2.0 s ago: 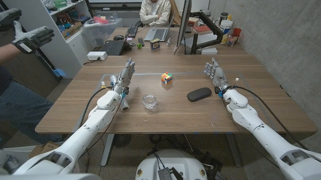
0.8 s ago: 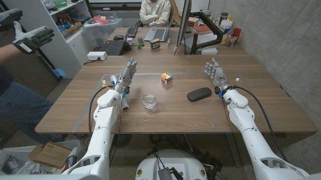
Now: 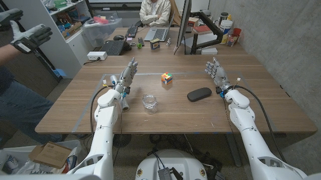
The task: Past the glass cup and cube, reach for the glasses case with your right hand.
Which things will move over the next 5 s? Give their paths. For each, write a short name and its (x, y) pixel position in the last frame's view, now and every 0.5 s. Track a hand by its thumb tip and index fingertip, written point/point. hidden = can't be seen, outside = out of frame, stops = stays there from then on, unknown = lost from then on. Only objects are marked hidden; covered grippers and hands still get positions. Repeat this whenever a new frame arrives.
right robot hand: (214, 57)/(208, 62) (215, 56)/(209, 60) (216, 55)/(208, 59) (216, 53)/(208, 57) (217, 53)/(208, 55) (217, 51)/(207, 55) (217, 50)/(206, 54) (217, 49)/(206, 53) (216, 49)/(205, 52) stops
gloved human hand on the left: (0, 6)/(21, 11) (0, 6)/(21, 11) (0, 6)/(22, 12) (0, 6)/(21, 12) (0, 6)/(19, 10) (0, 5)/(18, 9) (0, 4)/(16, 8) stops
gloved human hand on the right: (12, 21)/(50, 28) (8, 19)/(47, 26) (3, 18)/(43, 22) (1, 17)/(40, 20) (0, 19)/(39, 19) (0, 21)/(35, 17) (0, 24)/(31, 14) (0, 24)/(26, 12) (0, 21)/(22, 10) (0, 18)/(18, 9) (0, 16)/(15, 7)
seated person's bare hand: outside (157, 12)/(160, 12) (148, 1)/(148, 0) (148, 1)/(149, 0) (149, 1)/(151, 0) stops

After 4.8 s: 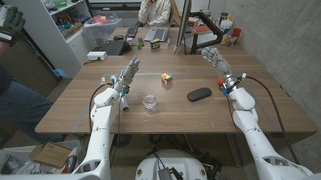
right robot hand: (215, 48)/(205, 51) (214, 48)/(205, 49) (213, 49)/(204, 48) (210, 51)/(203, 47) (206, 53)/(201, 48) (205, 55)/(199, 48) (203, 56)/(198, 48) (200, 58)/(196, 48) (197, 61)/(193, 49) (195, 63)/(191, 50) (194, 65)/(190, 52)
gloved human hand on the right: (0, 16)/(15, 8) (0, 15)/(14, 7) (0, 15)/(12, 7) (0, 14)/(8, 6) (0, 14)/(6, 6) (0, 15)/(6, 7) (0, 16)/(5, 8) (0, 16)/(5, 9) stops

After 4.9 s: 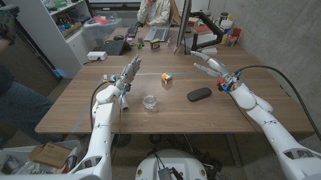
right robot hand: (194, 64)/(191, 51) (192, 67)/(189, 54) (190, 70)/(187, 56) (188, 72)/(185, 58) (187, 74)/(184, 61) (186, 75)/(184, 62) (186, 77)/(183, 65) (186, 80)/(183, 67) (186, 81)/(182, 70) (185, 82)/(182, 71) (184, 84)/(182, 74)
gloved human hand on the right: (0, 19)/(5, 12) (0, 20)/(6, 12) (0, 21)/(7, 14) (0, 22)/(9, 16) (0, 23)/(11, 18) (1, 24)/(12, 20) (3, 26)/(15, 22) (4, 27)/(17, 24) (6, 29)/(19, 26) (8, 31)/(22, 28) (10, 33)/(24, 30)

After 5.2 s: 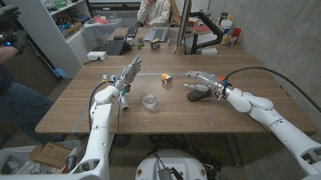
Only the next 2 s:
gloved human hand on the right: (11, 34)/(25, 30) (13, 36)/(27, 32) (14, 37)/(29, 34) (16, 39)/(30, 35) (17, 40)/(31, 36)

